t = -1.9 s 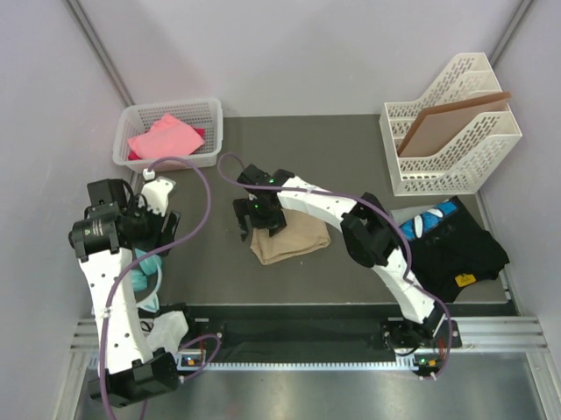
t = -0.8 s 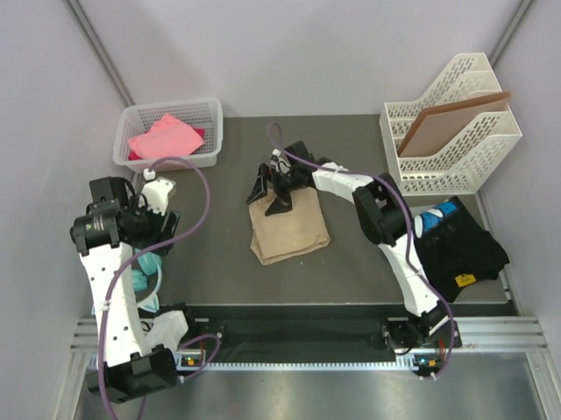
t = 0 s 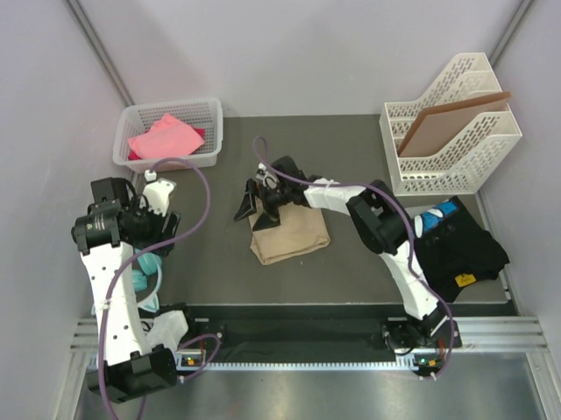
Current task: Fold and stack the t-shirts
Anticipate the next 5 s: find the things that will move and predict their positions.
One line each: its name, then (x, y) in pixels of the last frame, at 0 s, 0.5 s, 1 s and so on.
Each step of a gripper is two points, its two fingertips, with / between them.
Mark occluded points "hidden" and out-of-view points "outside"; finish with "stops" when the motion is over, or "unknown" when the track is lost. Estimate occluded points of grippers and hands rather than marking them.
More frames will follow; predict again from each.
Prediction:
robot's left gripper: (150, 237)/(173, 246) (151, 238)/(174, 246) (155, 237)/(177, 245) (156, 237)/(178, 245) (158, 236)/(180, 245) (166, 227)/(186, 236) (234, 230)/(247, 245) (266, 243)/(277, 258) (272, 253)/(282, 266) (268, 252)/(277, 266) (252, 242)/(262, 255)
robot's right gripper: (235, 220)/(252, 229) (239, 223)/(256, 231) (284, 233)/(300, 242) (289, 238)/(305, 248) (271, 200)/(286, 210) (278, 199)/(294, 210) (287, 158)/(303, 170) (290, 175)/(306, 188) (289, 170)/(304, 183) (286, 187)/(303, 197) (306, 213)/(328, 220)

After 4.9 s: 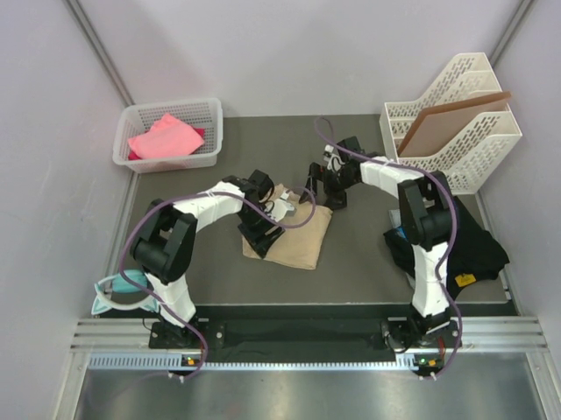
tan folded t-shirt: (288, 228) (281, 241) (275, 244) (277, 243) (278, 243) (277, 244) (276, 245) (272, 248) (319, 218) (372, 220) (404, 222)
robot's left gripper: (254, 244)/(264, 257) (251, 236)/(261, 248) (263, 211)/(273, 222) (248, 172)/(260, 185) (266, 250)/(273, 265) (264, 250)/(272, 265) (261, 247)/(270, 263) (254, 230)/(264, 247) (211, 217)/(227, 235) (198, 231)/(215, 248) (195, 230)/(213, 247)
robot's right gripper: (300, 204)/(321, 212) (300, 238)/(322, 242) (276, 266)/(298, 267) (324, 243)/(349, 249) (311, 221)/(331, 232) (300, 216)/(315, 230) (287, 220)/(300, 230) (289, 234)/(290, 234) (306, 219)/(307, 219) (364, 203)/(365, 203) (400, 207)/(400, 208)

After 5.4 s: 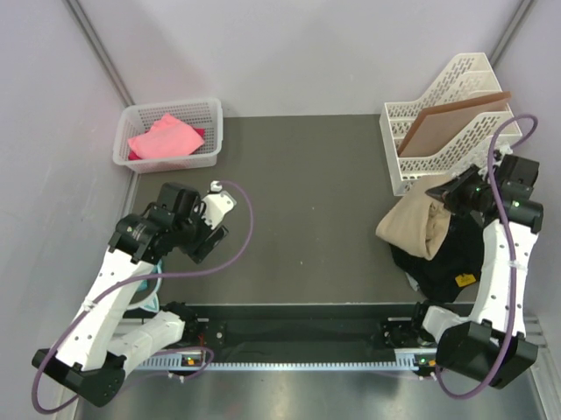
tan folded t-shirt: (417, 219) (432, 223) (439, 232) (440, 235) (442, 236) (444, 238) (446, 241) (448, 244) stops
robot's left gripper: (192, 230)/(209, 249) (189, 230)/(206, 248) (187, 228)/(203, 247) (186, 228)/(203, 248) (186, 227)/(203, 247) (187, 226)/(204, 245) (187, 224)/(204, 244) (185, 225)/(203, 244) (183, 230)/(200, 249) (181, 222)/(204, 243) (190, 196)/(220, 212)
robot's right gripper: (430, 193)/(430, 194) (454, 195)/(454, 196) (465, 227)/(465, 227) (454, 245)/(455, 249) (486, 215)/(496, 248) (441, 183)/(455, 211) (448, 231)/(456, 261) (450, 188)/(463, 217) (439, 206)/(451, 233) (402, 157)/(424, 174) (347, 177)/(375, 177)

